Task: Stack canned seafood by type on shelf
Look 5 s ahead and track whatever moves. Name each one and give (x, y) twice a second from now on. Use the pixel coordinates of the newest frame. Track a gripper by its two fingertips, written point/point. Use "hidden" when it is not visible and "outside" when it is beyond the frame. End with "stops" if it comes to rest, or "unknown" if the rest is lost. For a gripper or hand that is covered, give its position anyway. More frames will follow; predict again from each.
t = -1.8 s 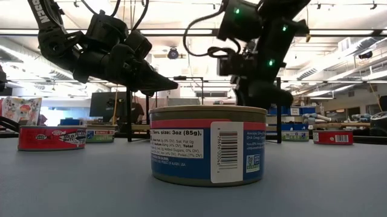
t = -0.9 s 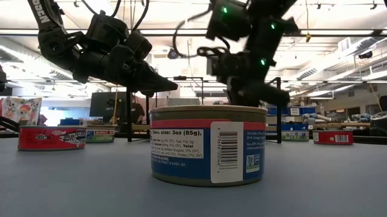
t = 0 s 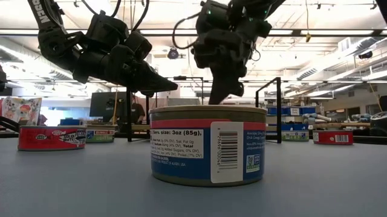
robot's right gripper: (212, 104)/(212, 104) (214, 105)/(214, 106) (223, 117)/(222, 117) (223, 134)/(222, 133) (224, 121)/(224, 121) (224, 118)/(224, 118) (226, 134)/(225, 132) (226, 132)/(225, 132) (225, 119)/(225, 118) (230, 131)/(229, 129) (229, 132)/(229, 130)

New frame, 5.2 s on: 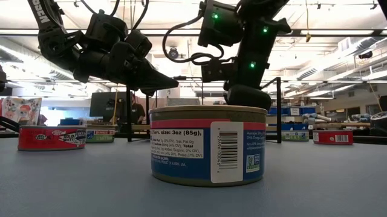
robot's left gripper: (178, 84)/(177, 84) (178, 84)/(177, 84) (178, 84)/(178, 83) (178, 83)/(178, 83) (177, 83)/(177, 83) (191, 106)/(191, 106) (201, 127)/(201, 127) stops
robot's right gripper: (231, 136)/(230, 134) (231, 134)/(231, 134) (227, 108)/(227, 108) (218, 87)/(218, 87) (219, 90)/(219, 90) (238, 121)/(238, 121) (249, 132)/(249, 132) (243, 117)/(243, 117) (251, 126)/(249, 124) (252, 132)/(249, 129) (249, 138)/(246, 135)

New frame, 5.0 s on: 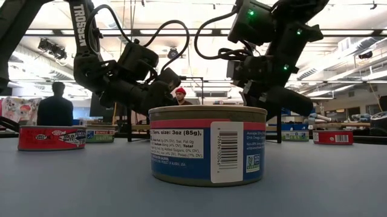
robot's left gripper: (201, 126)/(201, 126) (201, 126)/(201, 126) (205, 99)/(205, 99) (208, 121)/(208, 121) (209, 133)/(209, 133) (208, 135)/(208, 135) (208, 137)/(208, 137) (207, 138)/(207, 138) (203, 126)/(203, 126) (201, 121)/(201, 121) (206, 112)/(206, 112)
robot's right gripper: (249, 138)/(246, 135) (238, 129)/(238, 129) (224, 113)/(224, 113) (239, 134)/(239, 134) (235, 137)/(235, 137) (228, 111)/(228, 111) (221, 109)/(221, 109) (217, 108)/(217, 108) (215, 107)/(216, 107) (218, 94)/(212, 90) (221, 114)/(207, 105)

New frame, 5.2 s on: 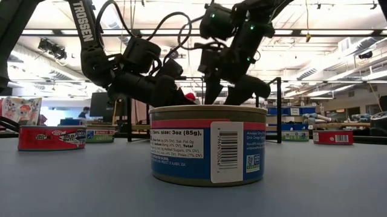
silver seafood can: hidden hidden (204, 99) (222, 100) (232, 110) hidden hidden hidden hidden hidden hidden
robot's left gripper: (206, 112)/(206, 112) (204, 113)/(204, 113) (178, 79)/(178, 79) (171, 75)/(171, 74) (171, 74)/(171, 74) (171, 74)/(171, 74) (171, 74)/(171, 74) (171, 74)/(171, 74) (171, 72)/(171, 72) (170, 71)/(170, 70) (164, 73)/(164, 73)
robot's right gripper: (221, 118)/(206, 109) (221, 118)/(212, 114) (213, 92)/(208, 87) (227, 95)/(226, 89) (235, 107)/(234, 100) (239, 112)/(238, 104) (243, 115)/(240, 104) (238, 108)/(236, 99) (211, 86)/(212, 83) (189, 83)/(189, 83) (177, 73)/(177, 73)

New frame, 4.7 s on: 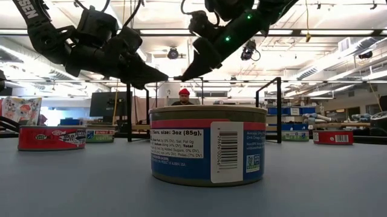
red tuna can: (52, 138) (52, 138) (52, 138) (52, 138) (52, 138) (52, 138) (61, 138) (80, 124) (116, 103) (149, 104) (156, 132)
robot's left gripper: (168, 77)/(168, 77) (158, 69)/(158, 69) (115, 71)/(115, 71) (51, 77)/(44, 72) (49, 110)/(40, 107) (54, 123)/(47, 123) (50, 134)/(46, 134) (68, 113)/(68, 113) (115, 78)/(115, 78) (158, 67)/(158, 67) (162, 76)/(162, 76)
robot's right gripper: (182, 79)/(182, 79) (179, 71)/(179, 71) (213, 65)/(213, 65) (225, 54)/(225, 54) (225, 54)/(225, 54) (224, 54)/(225, 54) (224, 54)/(225, 54) (224, 54)/(224, 54) (223, 52)/(224, 53) (218, 66)/(219, 67) (197, 83)/(197, 83)

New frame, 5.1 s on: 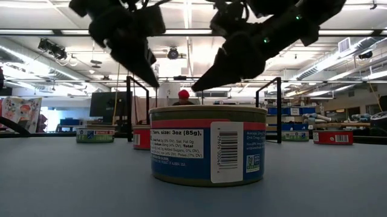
red tuna can: (157, 137) (157, 137) (157, 137) (157, 137) (157, 137) (157, 137) (155, 137) (158, 137) (163, 137) (169, 130) (176, 112)
robot's left gripper: (158, 86)/(158, 86) (149, 114)/(149, 114) (145, 115)/(145, 115) (139, 111)/(139, 111) (140, 109)/(140, 109) (140, 109)/(140, 109) (137, 109)/(137, 109) (137, 106)/(137, 106) (141, 98)/(141, 98) (151, 74)/(151, 74) (153, 70)/(153, 70)
robot's right gripper: (194, 89)/(194, 88) (182, 113)/(181, 112) (187, 122)/(183, 117) (185, 96)/(181, 94) (191, 106)/(185, 104) (188, 116)/(182, 113) (180, 125)/(172, 121) (182, 135)/(176, 131) (177, 132)/(176, 131) (182, 125)/(182, 125) (184, 99)/(184, 99)

